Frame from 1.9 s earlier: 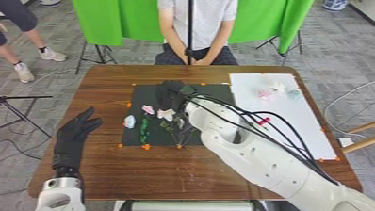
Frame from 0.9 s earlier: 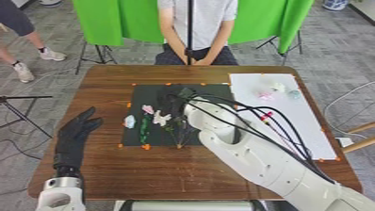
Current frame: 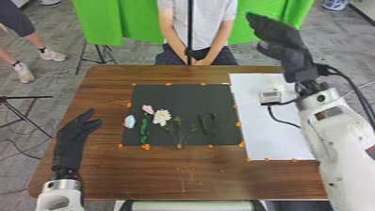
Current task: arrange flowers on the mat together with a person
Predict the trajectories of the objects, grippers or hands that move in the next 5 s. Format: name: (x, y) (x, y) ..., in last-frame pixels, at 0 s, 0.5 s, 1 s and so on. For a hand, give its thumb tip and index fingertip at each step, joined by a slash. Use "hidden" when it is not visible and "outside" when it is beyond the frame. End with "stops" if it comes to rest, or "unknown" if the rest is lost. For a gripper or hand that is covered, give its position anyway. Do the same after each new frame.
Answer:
pink lily flower: hidden (265, 94) (257, 99) (248, 104) (210, 116) (187, 123) stops
right robot hand: (257, 47)/(247, 15) (289, 101)/(298, 93) (290, 105)/(297, 98) (290, 110)/(297, 103) (291, 112)/(297, 106) (292, 112)/(298, 106) (291, 113)/(297, 106) (291, 109)/(296, 99) (287, 96)/(295, 86) (290, 91)/(299, 78) (291, 96)/(295, 86)
human hand on the left: (197, 62)/(198, 67) (197, 62)/(198, 67) (216, 78)/(216, 84) (236, 94)/(235, 100) (212, 109)/(208, 114) (234, 68)/(231, 74) outside outside outside outside outside

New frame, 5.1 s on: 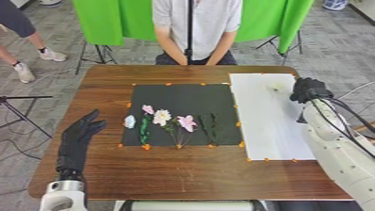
round blue-green flower: (294, 94) (267, 89) (240, 85) (215, 90) (203, 104) (204, 107) (204, 113) (204, 118) stops
right robot hand: (291, 98)/(294, 88) (265, 93)/(266, 85) (239, 88)/(238, 82) (216, 93)/(213, 87) (205, 106)/(201, 100) (207, 109)/(202, 104) (210, 105)/(206, 98) (214, 87)/(216, 78) (276, 67)/(276, 53) (294, 88)/(301, 80) (286, 99)/(294, 91)

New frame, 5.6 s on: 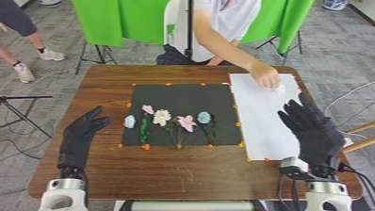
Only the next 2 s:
ivory white flower: (277, 87) (249, 107) (226, 122) stops
human hand on the left: (278, 81)/(276, 87) (253, 96)/(249, 102) (229, 97)/(225, 102) (219, 49)/(217, 56) outside

